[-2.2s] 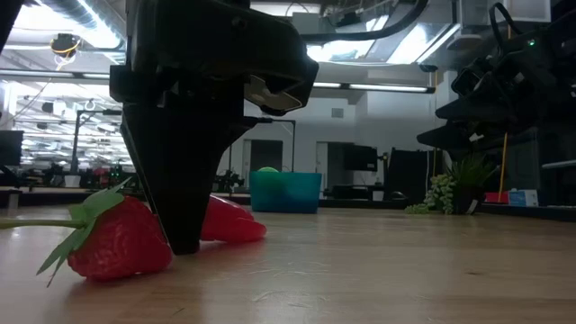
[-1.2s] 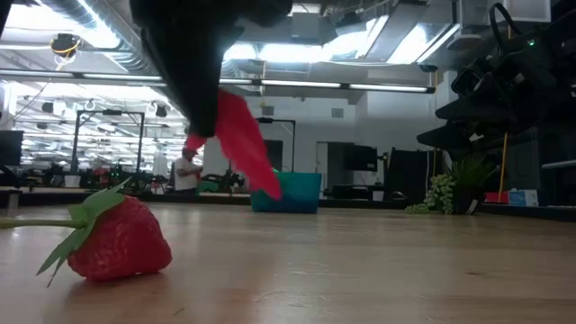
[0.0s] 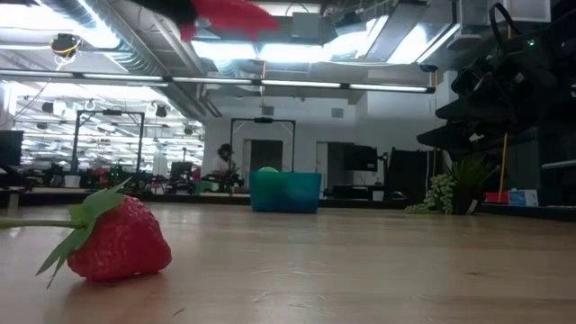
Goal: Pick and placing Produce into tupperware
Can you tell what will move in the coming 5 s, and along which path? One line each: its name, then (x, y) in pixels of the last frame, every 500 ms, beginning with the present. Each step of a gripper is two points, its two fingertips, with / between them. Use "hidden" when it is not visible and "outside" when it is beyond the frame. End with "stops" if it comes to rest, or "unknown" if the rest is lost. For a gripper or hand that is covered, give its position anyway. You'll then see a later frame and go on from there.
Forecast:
red toy chili pepper: (225, 14) (236, 38) (335, 67) (318, 69) (304, 94) (295, 139) (290, 159) (290, 170) (291, 181) hidden hidden
robot's left gripper: (194, 17)/(194, 17) (206, 52)/(206, 52) (296, 84)/(296, 84) (328, 100)/(328, 100) (290, 109)/(290, 109) (279, 143)/(279, 143) (276, 157)/(276, 157) (282, 176)/(282, 176) (285, 165)/(287, 165) (285, 147)/(287, 148) (260, 102)/(261, 101)
robot's right gripper: (437, 122)/(419, 145) (437, 122)/(419, 146) (437, 122)/(419, 146) (437, 122)/(420, 146) (437, 122)/(419, 146) (438, 123)/(419, 145) (428, 128)/(415, 146) stops

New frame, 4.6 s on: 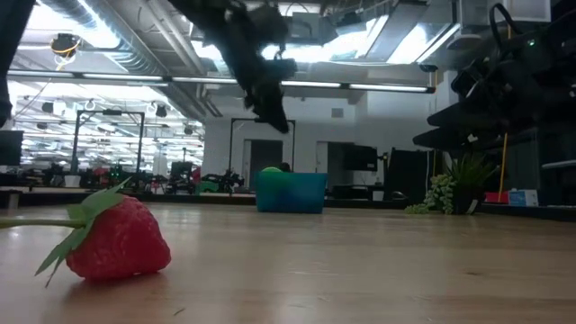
robot's left gripper: (285, 134)/(287, 134) (251, 90)/(251, 89) (188, 64)/(187, 62) (165, 66)/(165, 66) (181, 67)/(173, 56) (160, 78)/(139, 57) (146, 73)/(125, 49) (90, 26)/outside (105, 86)/(99, 38) (107, 101)/(98, 62) (113, 92)/(109, 42)
robot's right gripper: (429, 128)/(415, 147) (429, 130)/(415, 149) (428, 127)/(415, 147) (428, 126)/(415, 147) (428, 125)/(415, 147) (429, 125)/(415, 146) (433, 122)/(417, 145) (439, 137)/(423, 160) (455, 139)/(433, 164) (463, 138)/(437, 163) (463, 137)/(437, 163)

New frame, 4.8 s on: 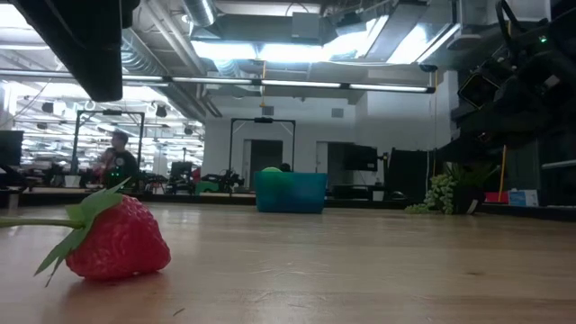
red toy strawberry: (113, 238) (113, 238) (113, 238) (111, 238) (105, 239) (90, 243) (73, 242) (95, 226) (172, 90) (164, 35) (159, 46)
robot's left gripper: (114, 92)/(108, 43) (135, 100)/(152, 57) (113, 169)/(128, 152) (114, 192)/(129, 184) (116, 213)/(129, 208) (98, 257)/(98, 268) (81, 262)/(60, 272) (91, 252)/(60, 262) (194, 114)/(188, 104) outside (167, 73)/(167, 67)

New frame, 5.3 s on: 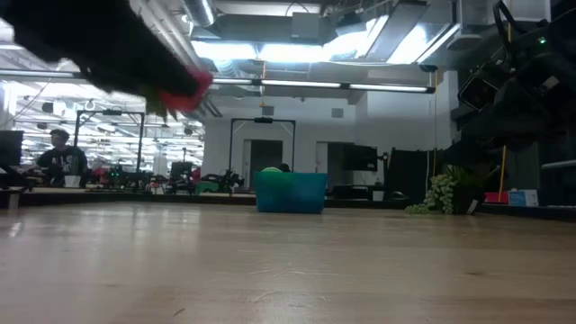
red toy strawberry: (182, 88) (209, 87) (233, 103) (255, 122) (271, 126) (280, 124) (285, 145) (286, 166) hidden hidden hidden
robot's left gripper: (199, 99)/(197, 89) (240, 97)/(233, 81) (244, 109)/(241, 98) (265, 133)/(266, 126) (285, 145)/(288, 141) (286, 128)/(290, 125) (293, 150)/(297, 148) (288, 172)/(292, 172) (280, 178)/(283, 178) (277, 179)/(283, 181) (258, 180)/(264, 181)
robot's right gripper: (464, 140)/(439, 167) (465, 141)/(439, 167) (465, 142)/(439, 167) (451, 148)/(431, 168) (450, 147)/(431, 169) (450, 146)/(432, 170) (451, 149)/(434, 173) stops

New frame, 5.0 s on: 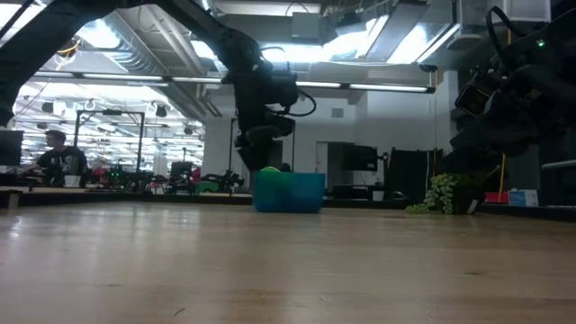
robot's left gripper: (258, 180)/(264, 181) (267, 150)/(272, 149) (248, 75)/(247, 67) (160, 71)/(146, 54) (69, 78)/(11, 50) outside outside outside outside outside outside
robot's right gripper: (453, 153)/(436, 176) (453, 153)/(435, 176) (453, 153)/(436, 177) (450, 144)/(434, 172) (455, 116)/(436, 151) (461, 105)/(441, 144) (467, 98)/(446, 139) stops

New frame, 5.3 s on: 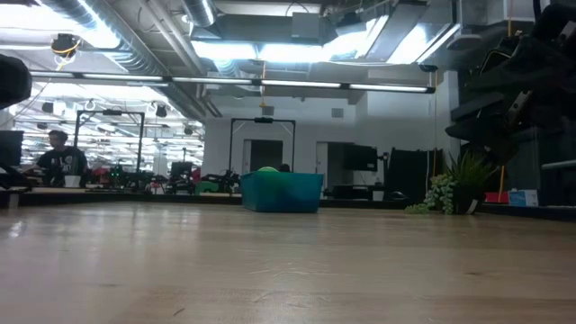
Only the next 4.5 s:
tan toy egg: hidden hidden hidden (99, 248) (114, 248) (128, 248) (127, 248) (132, 247) (96, 255) (94, 257)
robot's left gripper: outside outside outside (25, 197)/outside (57, 186)/outside (154, 166)/(18, 166) (227, 129)/(119, 90) (221, 151)/(121, 124) (189, 211)/(49, 211) (178, 227)/(30, 236)
robot's right gripper: (469, 98)/(449, 139) (469, 98)/(449, 139) (469, 98)/(449, 139) (473, 97)/(451, 139) (476, 97)/(454, 140) (476, 97)/(454, 140) (478, 109)/(457, 150) (479, 130)/(460, 168) (477, 140)/(460, 177) (476, 135)/(458, 173)

